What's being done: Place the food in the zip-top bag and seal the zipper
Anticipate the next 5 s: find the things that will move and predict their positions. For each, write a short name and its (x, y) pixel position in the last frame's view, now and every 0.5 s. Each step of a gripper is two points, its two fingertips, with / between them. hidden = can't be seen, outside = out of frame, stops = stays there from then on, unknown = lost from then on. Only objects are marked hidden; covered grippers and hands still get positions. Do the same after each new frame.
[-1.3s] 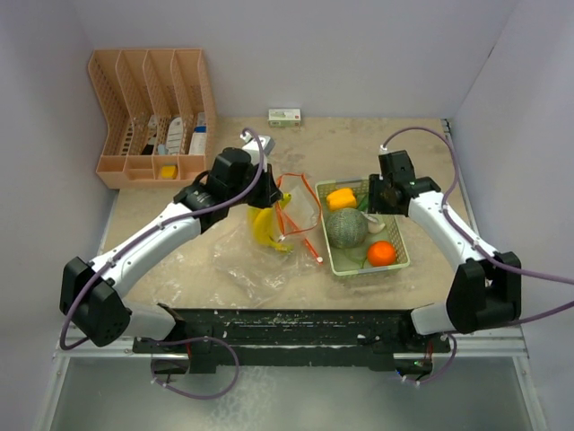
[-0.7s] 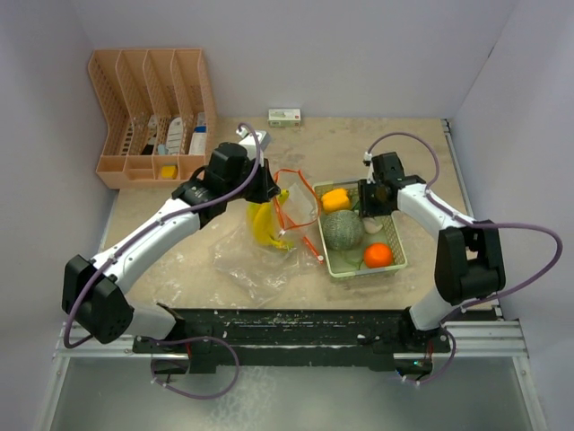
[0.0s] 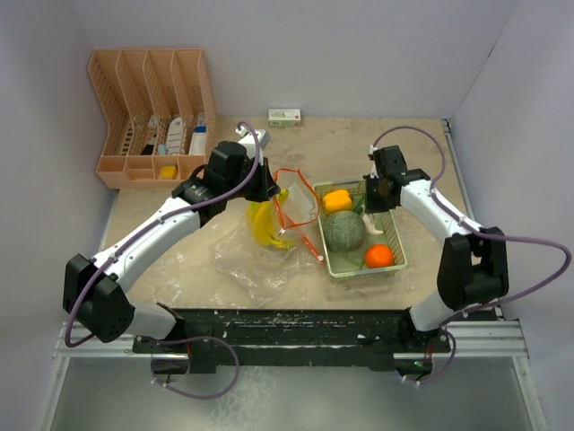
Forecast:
white garlic bulb: (371, 225) (346, 222) (321, 219) (299, 223) (295, 225) (291, 228) stops
long green chili pepper: (358, 207) (358, 208) (357, 209) (357, 209) (357, 209) (357, 209) (357, 208) (361, 191) (347, 180) (307, 193) (294, 212)
robot's right gripper: (368, 210)/(368, 210) (355, 160)/(355, 160) (302, 173)/(303, 173) (296, 198)/(322, 197) (323, 186)/(354, 195) (352, 193)/(373, 202) (355, 207)/(373, 214) (364, 203)/(369, 205) (342, 166)/(349, 167) (308, 172)/(315, 171) (287, 205)/(305, 202)

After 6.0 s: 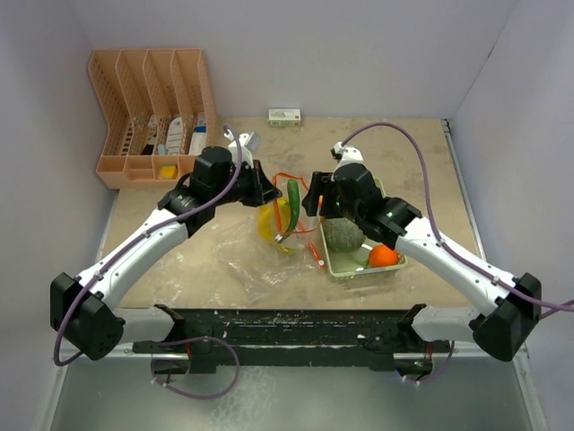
clear zip-top bag with orange zipper: (285, 215) (284, 213) (283, 209) (292, 207) (288, 213) (285, 202) (284, 196) (284, 196) (285, 199) (285, 206) (284, 213)
yellow banana bunch: (273, 224) (270, 222) (268, 220) (292, 208) (296, 217) (295, 209) (294, 204) (294, 205) (294, 208) (289, 216) (284, 223)
white garlic bulb: (290, 235) (287, 234) (286, 233) (297, 230) (300, 236) (295, 225) (287, 218) (287, 219) (288, 222) (284, 230) (279, 237)
long green chili pepper: (293, 209) (288, 207) (287, 206) (290, 207) (274, 215) (265, 200) (261, 192) (261, 191) (263, 195) (271, 203) (278, 211)
robot's left gripper: (281, 193)/(281, 193) (277, 194)/(277, 194) (266, 190)/(266, 190) (282, 187)/(287, 188) (252, 205)/(274, 212) (249, 220)/(269, 230) (244, 211)/(267, 221) (245, 203)/(266, 213) (253, 194)/(265, 201) (261, 188)/(262, 188) (261, 186)/(262, 187)
robot's right gripper: (304, 202)/(325, 201) (312, 204)/(312, 204) (311, 193)/(311, 193) (299, 196)/(299, 196) (308, 200)/(308, 200) (300, 177)/(300, 177) (297, 174)/(297, 174) (301, 172)/(301, 172) (303, 179)/(303, 179) (307, 183)/(307, 183) (310, 171)/(329, 178)

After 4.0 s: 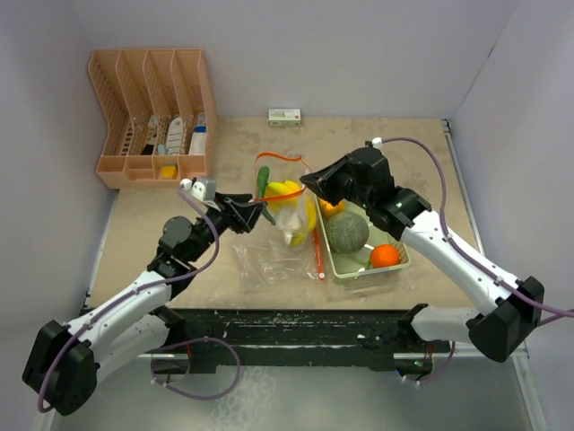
clear zip-top bag with orange zipper: (285, 198) (285, 206) (285, 213) (287, 224) (284, 227) (282, 229) (286, 221) (289, 219) (297, 220) (299, 226) (297, 234)
yellow banana bunch: (294, 207) (289, 215) (285, 223) (282, 235) (279, 237) (277, 238) (283, 231) (286, 231) (293, 235) (292, 237) (288, 241)
white garlic bulb: (289, 222) (284, 229) (279, 236) (275, 247) (274, 248) (272, 249) (275, 241) (281, 242) (287, 242) (284, 245) (281, 253)
long green chili pepper: (263, 194) (270, 202) (277, 210) (283, 224) (281, 228) (278, 232) (281, 227) (286, 226) (290, 226) (288, 232) (286, 239)
robot's left gripper: (252, 194)/(265, 201) (261, 190)/(262, 191) (261, 185)/(262, 186) (267, 196)/(267, 197) (268, 198)/(268, 198) (272, 199)/(272, 200) (272, 198)/(273, 201) (263, 189)/(272, 202) (279, 187)/(279, 187) (286, 198)/(286, 198) (286, 202)/(286, 202)
robot's right gripper: (303, 179)/(303, 179) (307, 182)/(307, 182) (310, 172)/(328, 180) (292, 194)/(305, 173) (277, 210)/(278, 183) (272, 214)/(271, 192) (278, 203)/(278, 203) (285, 197)/(285, 197) (286, 198)/(286, 198) (291, 205)/(292, 200) (286, 201)/(285, 190)

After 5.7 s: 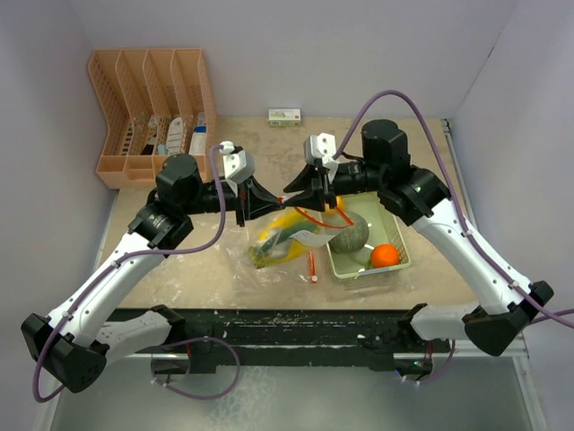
clear zip-top bag with orange zipper: (294, 233) (294, 232) (293, 231) (288, 227) (309, 234) (313, 235) (312, 234) (312, 234) (303, 226) (272, 207) (264, 195)
yellow banana bunch: (282, 241) (282, 240) (281, 238) (279, 236) (300, 243) (304, 245) (302, 244) (301, 245) (293, 238) (270, 221) (264, 212)
white garlic bulb: (278, 251) (278, 250) (277, 248) (272, 244) (291, 251) (294, 253) (293, 251) (292, 252) (286, 244) (261, 225) (254, 216)
long green chili pepper: (283, 237) (283, 236) (281, 234) (274, 232) (289, 242) (290, 243) (288, 241) (288, 242) (281, 234) (252, 216) (243, 208)
green netted melon: (347, 232) (347, 232) (347, 232) (348, 232) (359, 229) (356, 229) (352, 230) stops
robot's left gripper: (285, 204)/(285, 204) (285, 203)/(285, 203) (285, 201)/(285, 201) (271, 178)/(271, 178) (230, 141)/(231, 142) (283, 184)/(286, 199) (291, 195)/(292, 211) (297, 204)/(297, 205) (296, 198)/(296, 198) (265, 164)/(265, 164) (248, 152)/(248, 152)
robot's right gripper: (284, 202)/(283, 191) (283, 200)/(283, 194) (284, 196)/(284, 196) (298, 197)/(298, 197) (311, 209)/(312, 209) (307, 207)/(307, 207) (304, 204)/(304, 203) (303, 203)/(303, 202) (306, 197)/(306, 197) (319, 196)/(320, 196) (333, 196)/(340, 186)

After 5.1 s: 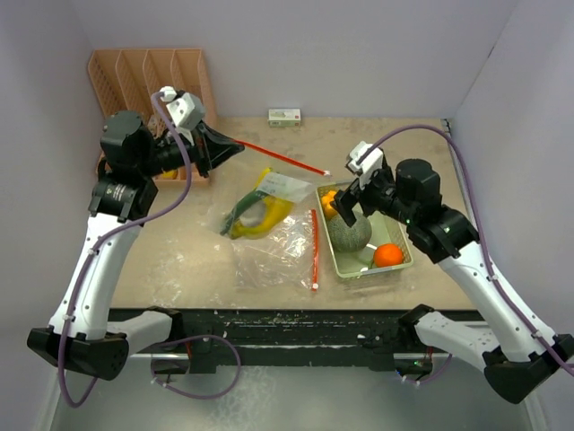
clear zip-top bag with orange zipper: (264, 192) (265, 163) (277, 157) (277, 157) (277, 157) (276, 154) stops
clear zip-top bag with orange zipper: (274, 251) (274, 251) (274, 251) (274, 251) (269, 250) (272, 235) (275, 219) (268, 222) stops
yellow banana bunch: (264, 210) (263, 176) (272, 168) stops
white garlic bulb: (253, 215) (257, 177) (271, 165) (271, 165) (271, 165) (269, 163) stops
long green chili pepper: (242, 207) (256, 172) (279, 163) stops
robot's left gripper: (244, 144)/(244, 144) (230, 116)/(238, 119) (206, 119)/(236, 124) (207, 132)/(236, 141) (210, 145)/(238, 155) (224, 160)/(239, 167) (256, 187)/(266, 189) (275, 204)/(287, 202) (287, 195)/(300, 192) (293, 201)/(293, 201) (285, 199)/(285, 199)
robot's right gripper: (331, 201)/(355, 174) (323, 187)/(350, 169) (287, 243)/(308, 228) (285, 258)/(314, 255) (293, 261)/(317, 262) (302, 235)/(302, 235) (295, 216)/(295, 216) (289, 216)/(289, 216) (286, 216)/(286, 216) (286, 214)/(286, 214) (299, 207)/(315, 203)

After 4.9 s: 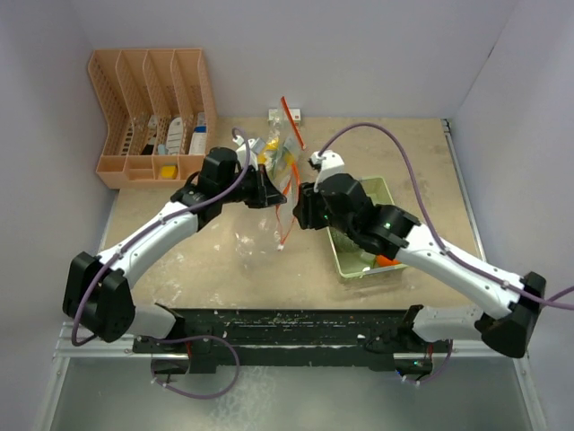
clear zip-top bag with orange zipper: (267, 218) (266, 216) (267, 213) (267, 212) (270, 213) (282, 211) (289, 208) (270, 209) (246, 209) (252, 224) (255, 220)
robot's left gripper: (286, 200)/(286, 200) (283, 198)/(283, 198) (282, 195)/(282, 195) (280, 195)/(280, 195) (280, 195)/(280, 195) (266, 200)/(266, 200) (252, 195)/(252, 195) (239, 194)/(239, 194) (236, 183)/(236, 183) (253, 203)/(253, 203) (260, 199)/(260, 199)
robot's right gripper: (295, 210)/(308, 206) (295, 209)/(315, 207) (277, 208)/(295, 207) (281, 201)/(296, 202) (273, 208)/(288, 209) (320, 210)/(320, 210) (342, 205)/(342, 205) (308, 199)/(336, 197) (322, 204)/(357, 205) (334, 204)/(368, 207) (327, 192)/(356, 196)

